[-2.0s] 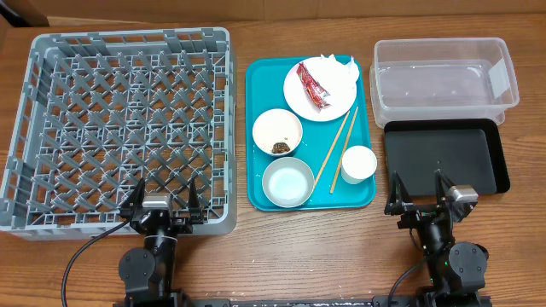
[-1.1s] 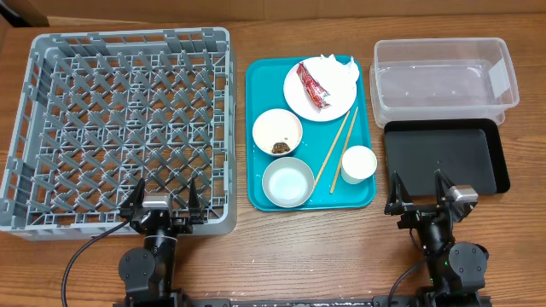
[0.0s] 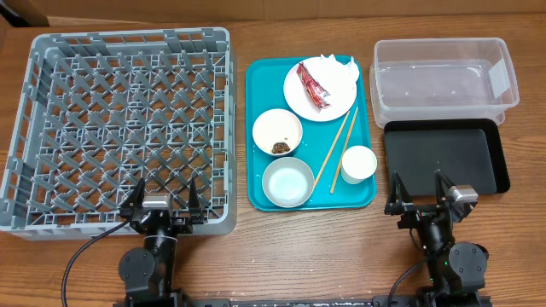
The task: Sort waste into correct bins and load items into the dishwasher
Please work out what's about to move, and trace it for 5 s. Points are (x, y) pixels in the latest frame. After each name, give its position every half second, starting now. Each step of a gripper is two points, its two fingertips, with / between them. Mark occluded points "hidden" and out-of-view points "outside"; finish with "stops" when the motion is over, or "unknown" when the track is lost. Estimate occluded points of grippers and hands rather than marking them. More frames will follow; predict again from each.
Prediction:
robot's right gripper: (395, 173)/(436, 172) (395, 173)/(436, 172) (395, 173)/(436, 172) (394, 173)/(435, 171) (386, 177)/(426, 170) (388, 176)/(429, 167) (407, 175)/(459, 161) (407, 153)/(459, 141) (390, 118)/(438, 110) (367, 81)/(409, 78) (327, 82)/(367, 76)

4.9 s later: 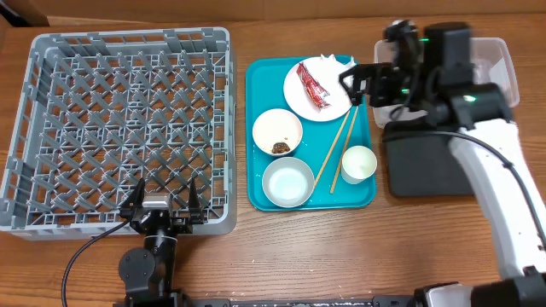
red snack wrapper: (313, 86) (313, 86) (313, 86) (312, 78) (317, 52) (341, 29) (421, 27) (420, 60) (398, 87) hidden hidden
crumpled white napkin: (339, 76) hidden hidden (338, 75) (332, 72) (342, 70) (403, 75) (411, 94) stops
robot's right gripper: (337, 80)/(375, 76) (309, 86)/(347, 77) (304, 86)/(339, 77) (309, 94)/(332, 88) (322, 93)/(322, 93) (342, 44)/(342, 44) (429, 50)/(429, 50) (411, 66)/(438, 80) (419, 57)/(459, 77) (371, 75)/(407, 88) (350, 84)/(387, 94)

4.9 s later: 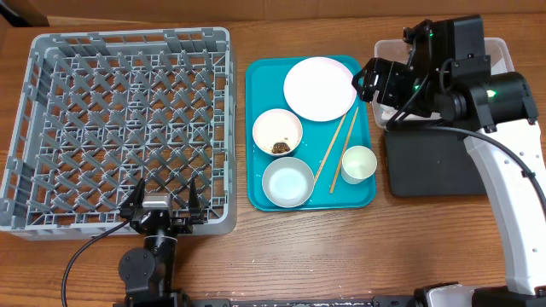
robot's right gripper: (354, 82)/(391, 93) (338, 89)/(375, 97) (324, 95)/(361, 101) (311, 94)/(347, 99) (303, 88)/(336, 93) (284, 98)/(314, 100) (269, 105)/(296, 104) (253, 139)/(271, 132) (258, 143)/(271, 135) (256, 147)/(267, 139) (262, 152)/(268, 148)

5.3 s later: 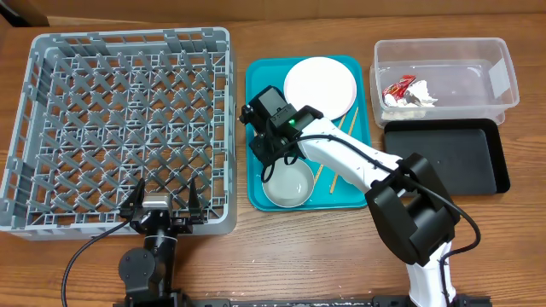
pinkish-white bowl: (277, 132) hidden (327, 104) (387, 126) (410, 145) (425, 154) (431, 149) (443, 152) (428, 143) (359, 113) hidden
robot's right gripper: (262, 148)/(263, 148) (260, 135)/(260, 135) (302, 102)/(302, 102) (397, 115)/(397, 115) (417, 138)/(417, 138) (435, 147)/(435, 147) (444, 140)/(444, 140) (463, 141)/(462, 141) (448, 134)/(448, 135) (363, 97)/(363, 97) (268, 121)/(268, 121)

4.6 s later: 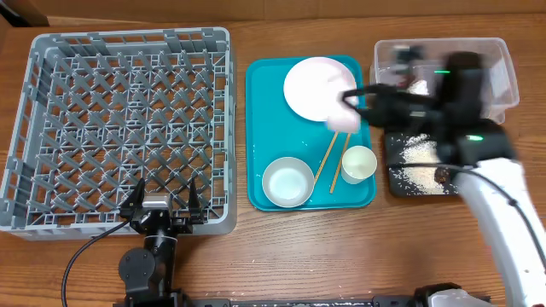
pinkish-white bowl: (343, 107) hidden hidden (285, 130) stops
white cup: (358, 165) (358, 165) (358, 165) (358, 165) (358, 165) (358, 165) (357, 165) (355, 163) (349, 151) (338, 118) (318, 105)
robot's left gripper: (144, 181)/(190, 180) (144, 181)/(190, 180) (144, 181)/(190, 180) (144, 181)/(190, 180) (144, 181)/(190, 180) (144, 181)/(190, 180) (144, 181)/(190, 180) (144, 181)/(190, 180) (159, 179)/(201, 180) (195, 134)/(223, 139) (231, 121)/(228, 91)
robot's right gripper: (330, 97)/(330, 97) (269, 127)/(269, 127) (270, 132)/(277, 129) (279, 126)/(296, 122) (314, 139)/(335, 139) (357, 142)/(377, 145) (362, 147)/(382, 150) (367, 163)/(368, 164) (369, 148)/(370, 148) (355, 121)/(355, 121) (335, 106)/(335, 106)

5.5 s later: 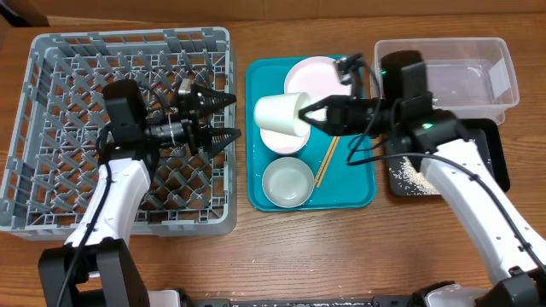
white cup: (282, 114) (258, 125) (250, 130) (253, 131) (259, 126) (259, 127) (255, 120) (218, 82) (173, 51) (180, 96) (181, 161)
robot's left gripper: (241, 132)/(236, 99) (250, 137)/(246, 112) (257, 141)/(253, 116) (258, 139)/(255, 120) (258, 140)/(255, 119) (258, 139)/(255, 120) (257, 132)/(255, 122) (213, 86)/(211, 85) (157, 47)/(154, 29) (171, 118)/(192, 105) (172, 176)/(196, 166)
robot's right gripper: (298, 115)/(298, 115) (271, 123)/(271, 123) (264, 132)/(264, 132) (265, 135)/(265, 134) (276, 125)/(276, 125) (271, 129)/(271, 128) (269, 128)/(273, 127) (296, 110)/(303, 111) (294, 118)/(306, 121) (297, 123)/(315, 129) (299, 125)/(320, 131)

